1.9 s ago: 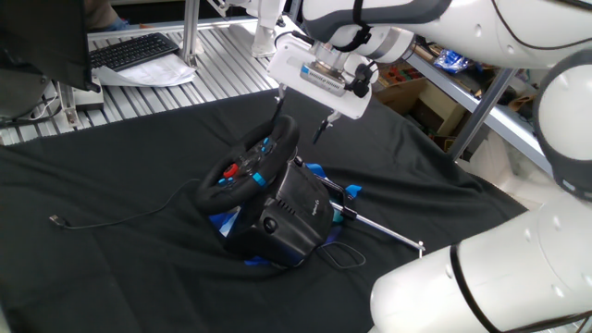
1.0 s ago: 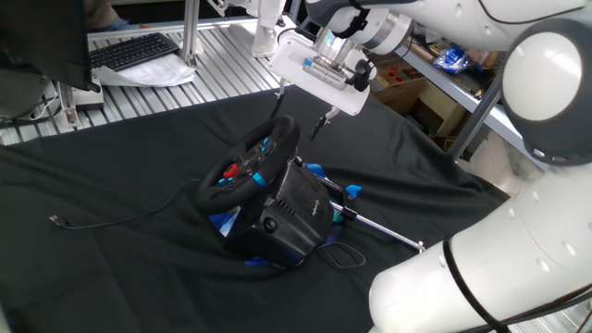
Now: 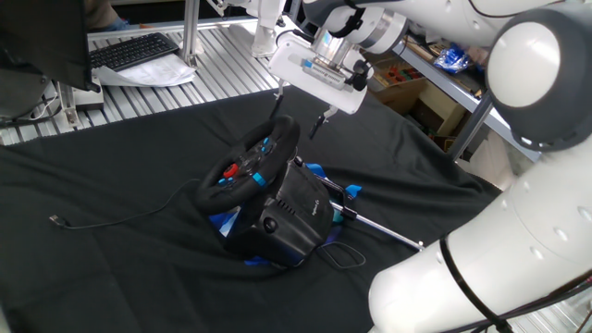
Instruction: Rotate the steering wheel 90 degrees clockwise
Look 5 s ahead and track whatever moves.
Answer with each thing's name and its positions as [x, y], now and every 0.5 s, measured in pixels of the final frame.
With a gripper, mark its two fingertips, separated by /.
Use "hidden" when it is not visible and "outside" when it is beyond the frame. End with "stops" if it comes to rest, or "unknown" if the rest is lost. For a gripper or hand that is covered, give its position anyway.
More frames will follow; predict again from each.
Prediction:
gripper: [308, 137]/[273, 120] [308, 136]/[274, 121] [308, 137]/[274, 122] [307, 139]/[273, 123] [306, 140]/[272, 124] [306, 140]/[272, 124] [306, 140]/[272, 124] [301, 137]/[277, 126] [288, 133]/[276, 126] stops

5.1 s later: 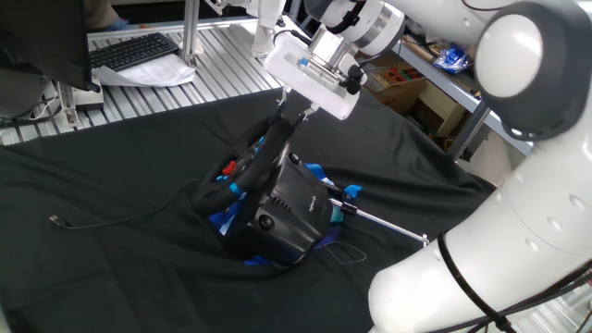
gripper: [287, 134]/[275, 126] [286, 136]/[273, 128] [287, 139]/[274, 131] [287, 143]/[274, 135] [289, 144]/[276, 135] [289, 146]/[276, 137] stops

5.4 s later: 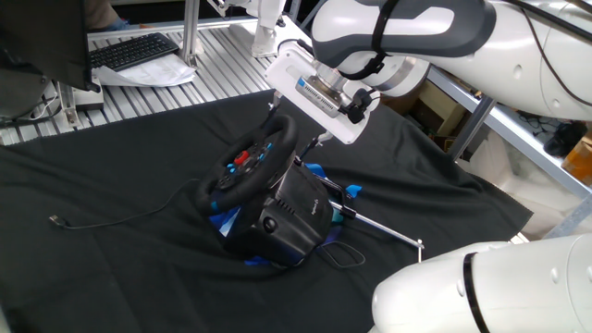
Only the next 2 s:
gripper: [287, 149]/[275, 139] [303, 152]/[268, 130] [312, 146]/[273, 129] [322, 137]/[281, 130] [325, 132]/[286, 128]

